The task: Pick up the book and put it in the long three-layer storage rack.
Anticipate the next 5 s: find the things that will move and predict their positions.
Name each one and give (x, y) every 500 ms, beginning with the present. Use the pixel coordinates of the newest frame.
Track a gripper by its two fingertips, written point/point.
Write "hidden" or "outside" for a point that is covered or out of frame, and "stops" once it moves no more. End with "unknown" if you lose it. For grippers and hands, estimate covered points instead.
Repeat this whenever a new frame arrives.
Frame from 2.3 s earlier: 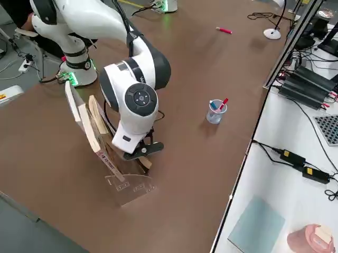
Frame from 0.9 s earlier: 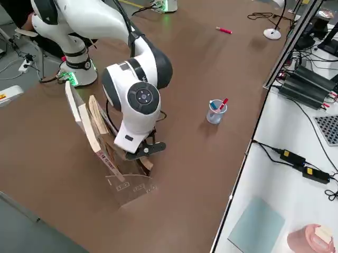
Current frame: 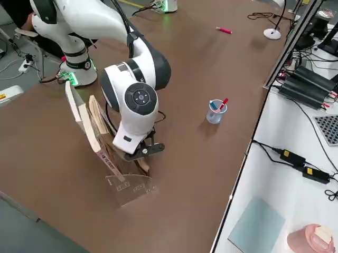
black two-finger gripper: (125, 149)/(130, 145) (125, 149)/(130, 145) (125, 148)/(130, 145) (125, 148)/(130, 144) (124, 148)/(133, 143) (124, 147)/(135, 142) (126, 143)/(138, 137) (129, 138)/(141, 132) (131, 132)/(143, 126) (137, 127)/(148, 120) (154, 120)/(164, 113)

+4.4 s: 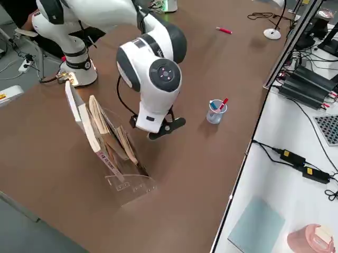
black two-finger gripper: (133, 128)/(145, 122) (151, 121)/(161, 114) (169, 115)/(178, 107) (184, 107)/(192, 98) (189, 95)/(197, 86) (194, 83)/(202, 73) (195, 70)/(203, 60) (190, 55)/(200, 46) (185, 49)/(196, 39) (181, 49)/(192, 39) (179, 49)/(189, 38)

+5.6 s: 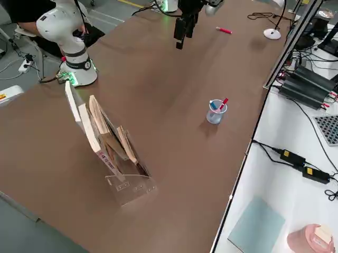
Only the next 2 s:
black two-finger gripper: (179, 49)/(189, 38) (180, 49)/(190, 38) (181, 50)/(191, 38) (180, 43)/(191, 32) (179, 37)/(190, 27)

